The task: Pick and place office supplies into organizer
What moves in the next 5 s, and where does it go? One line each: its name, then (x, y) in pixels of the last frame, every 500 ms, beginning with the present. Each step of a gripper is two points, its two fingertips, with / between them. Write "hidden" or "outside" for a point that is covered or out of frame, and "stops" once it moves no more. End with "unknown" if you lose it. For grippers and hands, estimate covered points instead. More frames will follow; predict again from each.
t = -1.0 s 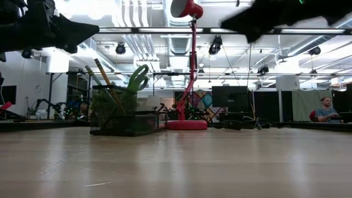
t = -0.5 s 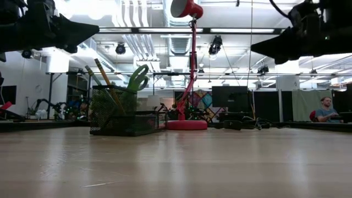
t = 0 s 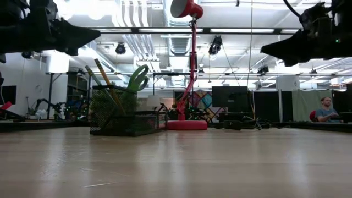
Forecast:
left gripper: (100, 32)/(100, 35) (98, 38)/(98, 41) (92, 46)/(92, 49) (89, 46)/(89, 48) stops
right gripper: (261, 48)/(261, 51) (266, 45)/(266, 48) (266, 47)/(266, 50) (268, 54)/(268, 57) (274, 49)/(274, 52) stops

